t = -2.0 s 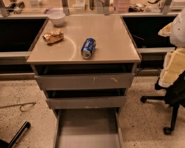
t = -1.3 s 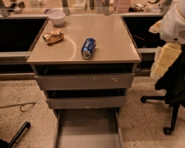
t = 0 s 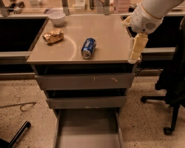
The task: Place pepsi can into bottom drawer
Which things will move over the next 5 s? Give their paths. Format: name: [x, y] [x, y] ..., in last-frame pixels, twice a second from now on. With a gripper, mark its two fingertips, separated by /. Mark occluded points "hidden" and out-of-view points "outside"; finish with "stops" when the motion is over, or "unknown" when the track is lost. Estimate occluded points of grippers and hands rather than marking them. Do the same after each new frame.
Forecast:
blue pepsi can: [88, 48] [88, 48] [88, 48] [88, 48] [88, 48] [88, 48] [88, 48] [87, 48] [83, 46] [83, 44] [83, 43]
robot gripper with yellow fingers: [122, 23]/[132, 62] [110, 25]/[126, 59] [110, 25]/[126, 58] [100, 24]/[115, 56] [88, 26]/[104, 55] [87, 27]/[102, 55] [81, 28]/[97, 56] [75, 31]/[90, 57] [73, 35]/[84, 56] [72, 40]/[79, 52] [73, 40]/[79, 52]

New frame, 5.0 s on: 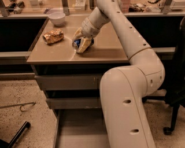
blue pepsi can: [83, 43] [84, 41] [82, 47] [84, 52] [86, 57] [85, 71] [86, 79] [88, 89] [89, 102] [89, 103] [87, 105]
robot gripper with yellow fingers: [73, 40]/[79, 52] [73, 37]/[81, 51] [71, 43]/[77, 57] [73, 48]/[79, 62] [75, 52]/[81, 67] [75, 66]/[80, 81] [76, 74]/[81, 89] [79, 84]/[83, 100] [82, 97]/[84, 111] [82, 97]/[83, 111] [81, 99]/[82, 112]

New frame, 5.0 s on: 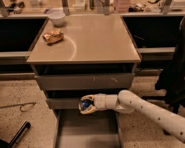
blue pepsi can: [87, 105] [88, 111] [86, 119] [87, 120] [88, 123] [89, 128] [91, 133] stops
robot gripper with yellow fingers: [81, 99]/[82, 112] [83, 105]/[82, 118] [83, 114]/[81, 126] [83, 115]/[81, 127] [85, 118]/[82, 130] [86, 123]/[84, 134] [88, 128]/[86, 138] stops

